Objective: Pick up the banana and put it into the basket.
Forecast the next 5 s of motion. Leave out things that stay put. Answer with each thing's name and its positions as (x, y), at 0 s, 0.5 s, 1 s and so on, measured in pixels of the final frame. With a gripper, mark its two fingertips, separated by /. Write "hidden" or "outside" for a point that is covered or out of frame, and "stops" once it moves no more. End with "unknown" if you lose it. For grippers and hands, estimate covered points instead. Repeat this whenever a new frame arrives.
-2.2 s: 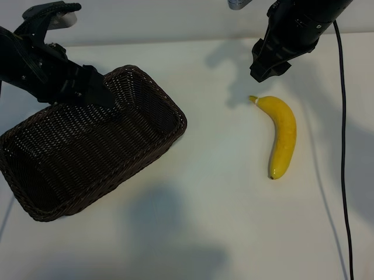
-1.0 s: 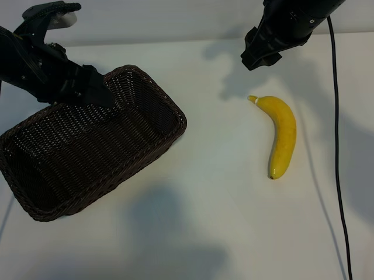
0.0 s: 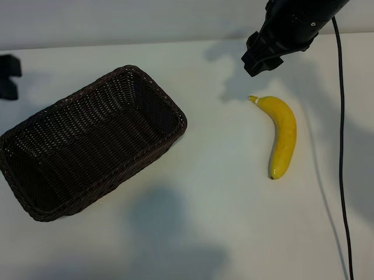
dark brown wicker basket: (92, 143) (92, 143) (92, 143) (92, 143) (95, 141) (101, 136) (113, 137) (127, 137) (121, 122) (131, 109) (135, 112)
robot's left gripper: outside/(14, 92) outside/(29, 164) outside/(20, 181) (14, 195)/(43, 178) (35, 189)/(46, 182) (39, 182)/(47, 177) (45, 178)/(54, 173) (51, 147)/(60, 145) (40, 132)/(48, 129) (57, 118)/(63, 115) (66, 118)/(73, 116)
robot's right gripper: (251, 70)/(273, 54) (251, 70)/(273, 54) (252, 72)/(273, 56) (253, 76)/(275, 60) stops

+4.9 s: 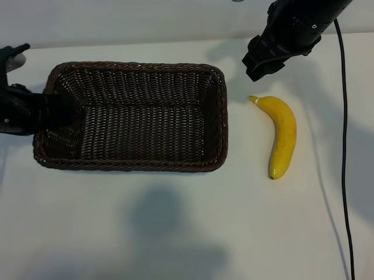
dark brown wicker basket: (133, 117) (144, 95) (151, 103) (156, 118) stops
robot's left gripper: (63, 121)/(70, 119) (79, 101)/(85, 99) (90, 112)/(95, 110) (94, 123)/(100, 120) (94, 122)/(100, 120) (90, 127)/(109, 119) (82, 128)/(104, 120) (60, 121)/(85, 115) (43, 111)/(70, 108) (32, 114)/(60, 112) (30, 113)/(58, 112)
robot's right gripper: (253, 75)/(275, 61) (253, 75)/(275, 61) (253, 75)/(275, 60) (253, 75)/(275, 61) (253, 75)/(275, 61) (253, 75)/(275, 61) (253, 75)/(275, 61) (253, 75)/(275, 61) (253, 75)/(275, 61) (254, 76)/(275, 62) (271, 77)/(294, 64)

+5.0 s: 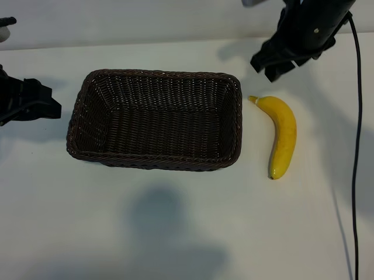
robot's left gripper: (30, 113)/(58, 112) (29, 109)/(58, 108) stops
robot's right gripper: (271, 77)/(294, 64) (274, 112)/(297, 98) (279, 113)/(302, 99) (282, 117)/(305, 103) (285, 99)/(310, 85) (283, 91)/(309, 77) (286, 125)/(310, 112) (274, 115)/(299, 104) (273, 114)/(298, 103) (272, 129)/(296, 118) (271, 127)/(295, 116)

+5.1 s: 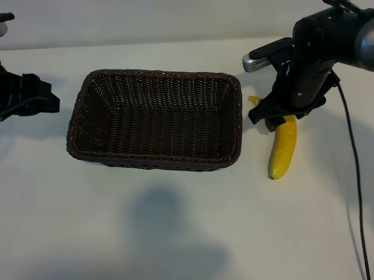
yellow banana: (281, 133) (277, 137) (279, 139) (282, 115) (286, 87) (272, 71) (217, 80) (190, 86) (170, 99) (155, 102) (145, 108)
robot's right gripper: (271, 129)/(295, 118) (271, 147)/(294, 137) (274, 147)/(290, 140) (282, 137)/(299, 130) (303, 89)/(323, 81) (261, 84)/(279, 76) (218, 88)/(234, 76) (188, 103)/(201, 89) (173, 107)/(183, 92) (159, 111)/(168, 94) (150, 124)/(157, 107)

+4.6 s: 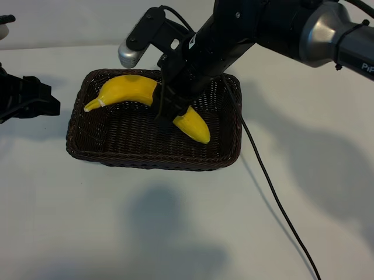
yellow banana: (151, 103) (142, 110) (137, 114) (142, 118) (144, 120) (146, 123) (148, 130) stops
robot's right gripper: (154, 113)/(163, 96) (146, 122)/(153, 105) (141, 124)/(148, 108) (146, 127)/(153, 111) (146, 125)/(152, 109) (150, 135)/(156, 119) (149, 135)/(157, 118) (146, 122)/(160, 96) (163, 112)/(177, 87) (194, 86)/(211, 62) (213, 77)/(230, 53)

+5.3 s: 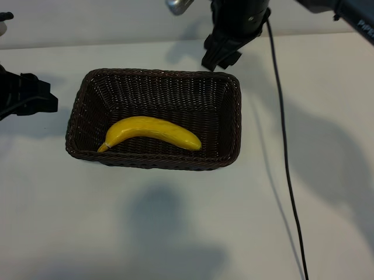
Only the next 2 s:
robot's right gripper: (221, 65)/(239, 41) (237, 51)/(258, 29) (253, 60)/(274, 41) (246, 94)/(266, 76) (241, 96)/(262, 77)

